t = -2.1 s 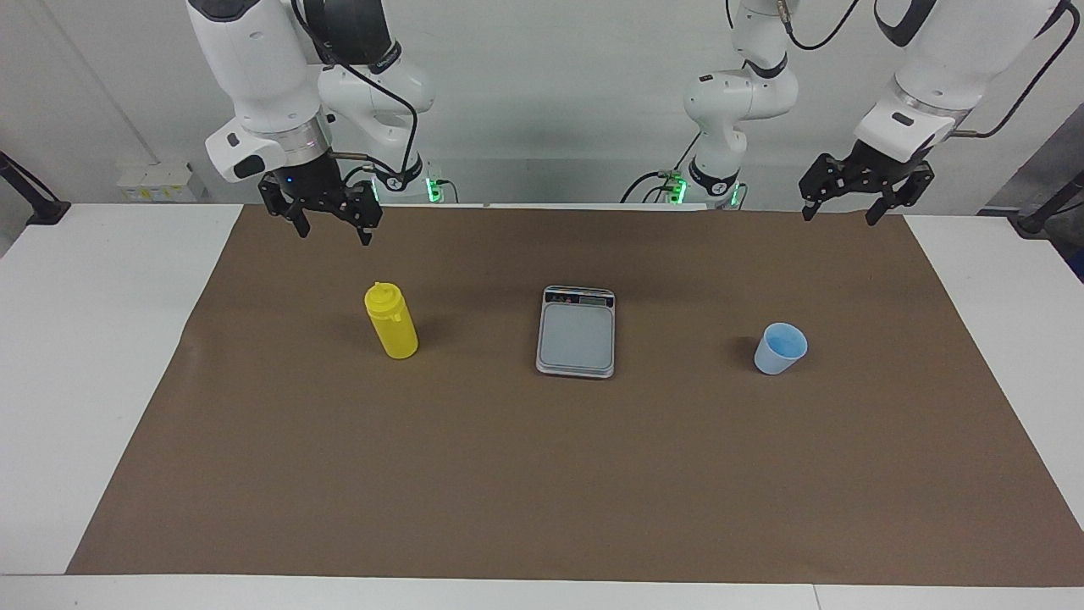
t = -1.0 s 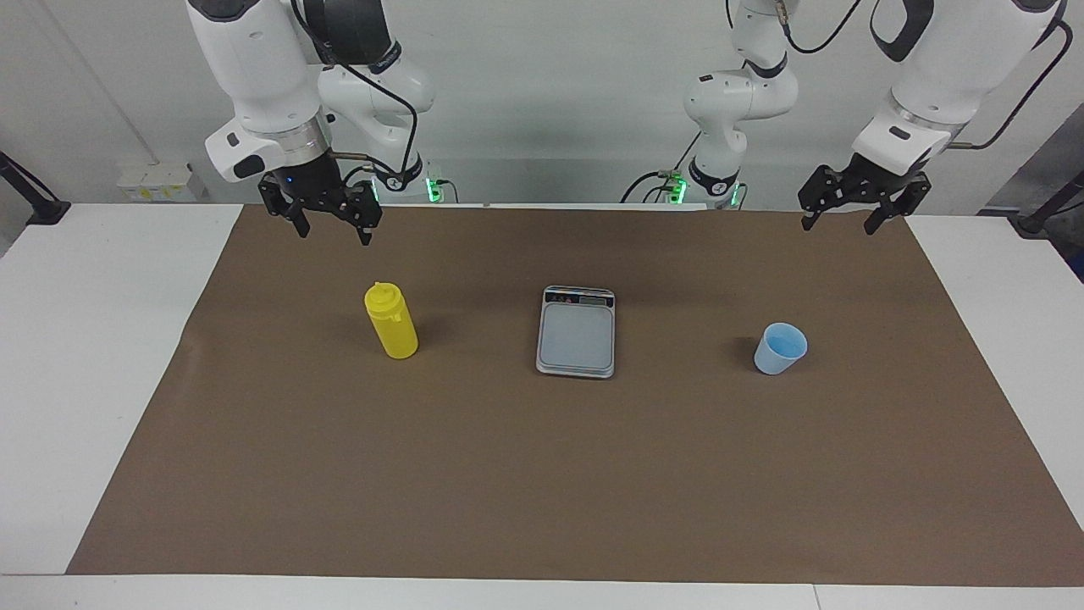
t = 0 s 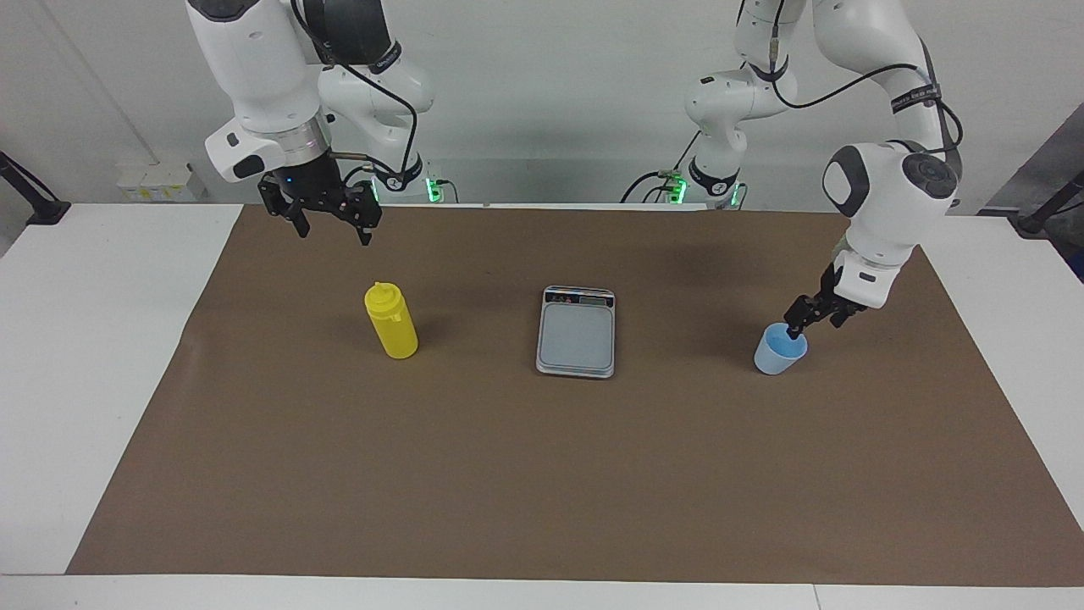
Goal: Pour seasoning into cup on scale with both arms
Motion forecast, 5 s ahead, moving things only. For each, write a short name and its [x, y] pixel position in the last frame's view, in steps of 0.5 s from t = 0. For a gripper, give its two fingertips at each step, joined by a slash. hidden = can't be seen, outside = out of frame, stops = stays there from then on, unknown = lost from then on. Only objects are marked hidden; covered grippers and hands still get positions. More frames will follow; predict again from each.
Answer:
blue plastic cup: [781, 347] [781, 347] [782, 348] [778, 344] [731, 326] [637, 315] [584, 325] stops
robot's left gripper: [797, 335]/[838, 323] [783, 350]/[820, 337] [785, 356]/[800, 351] [804, 349]/[805, 348] [746, 332]/[747, 332] [647, 317]/[649, 317] [596, 336]/[598, 335] [596, 338]/[599, 337] [591, 335]/[631, 330] [675, 308]/[727, 303] [764, 272]/[823, 272]
robot's right gripper: [307, 233]/[364, 240] [307, 233]/[364, 240] [307, 233]/[364, 240] [307, 233]/[364, 240] [307, 233]/[364, 240] [302, 233]/[359, 241] [302, 234]/[358, 242] [288, 242]/[343, 252] [294, 242]/[337, 265] [309, 261]/[333, 295] [324, 288]/[334, 330]

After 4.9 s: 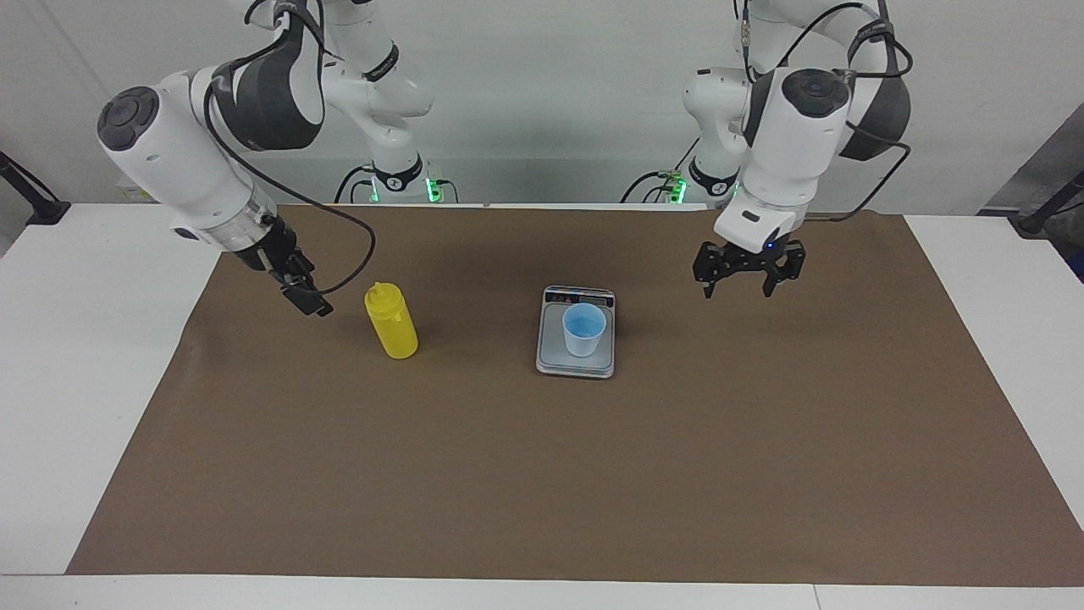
yellow squeeze bottle: [391, 320] [391, 320] [391, 320] [391, 320] [395, 322] [401, 324] [452, 326] [485, 327] [512, 341] [526, 361] [539, 371]
robot's left gripper: [752, 280]/[810, 280] [796, 237]/[857, 237] [800, 230]/[860, 233] [811, 223]/[873, 226] stops
robot's right gripper: [321, 284]/[332, 324] [335, 316]/[337, 359] [358, 315]/[359, 358] [377, 302]/[380, 342] [393, 305]/[395, 341] [416, 319]/[414, 346] [465, 320]/[459, 342] [494, 321]/[488, 341] [500, 342]/[501, 358] [512, 358]/[524, 370] [527, 368]/[547, 377]

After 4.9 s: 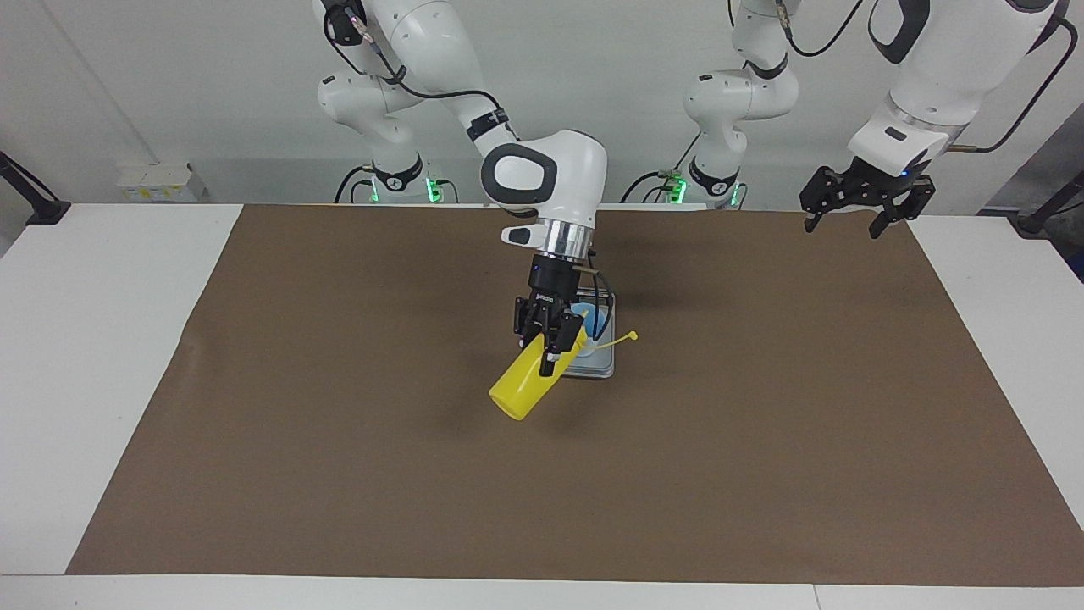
yellow squeeze bottle: [539, 371] [541, 373] [535, 372] [526, 368] [522, 364] [525, 363] [525, 363] [515, 352] [474, 316] [443, 300] [428, 302]
robot's right gripper: [526, 366]/[544, 375] [527, 370]/[550, 379] [523, 366]/[547, 375] [512, 366]/[537, 376] [506, 360]/[530, 372] [514, 357]/[536, 369] [513, 358]/[534, 369] [504, 337]/[515, 352] [471, 309]/[473, 328] [437, 290]/[440, 313] [409, 293]/[415, 315]

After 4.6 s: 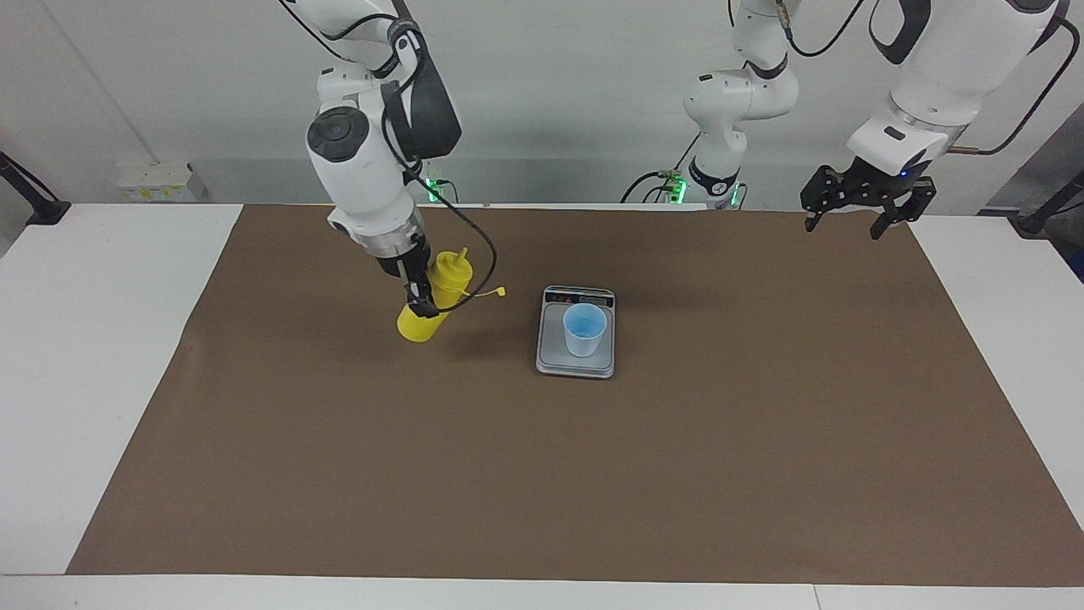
yellow squeeze bottle: [435, 297] [425, 303] [415, 310] stops
robot's right gripper: [428, 290]/[432, 314] [409, 295]/[415, 318] [414, 305]/[418, 327] [418, 303]/[421, 335] [389, 285]/[396, 322] [355, 275]/[389, 294] [338, 268]/[386, 280] [330, 260]/[385, 268] [296, 258]/[353, 266] [310, 252]/[368, 259] [306, 249]/[362, 256]

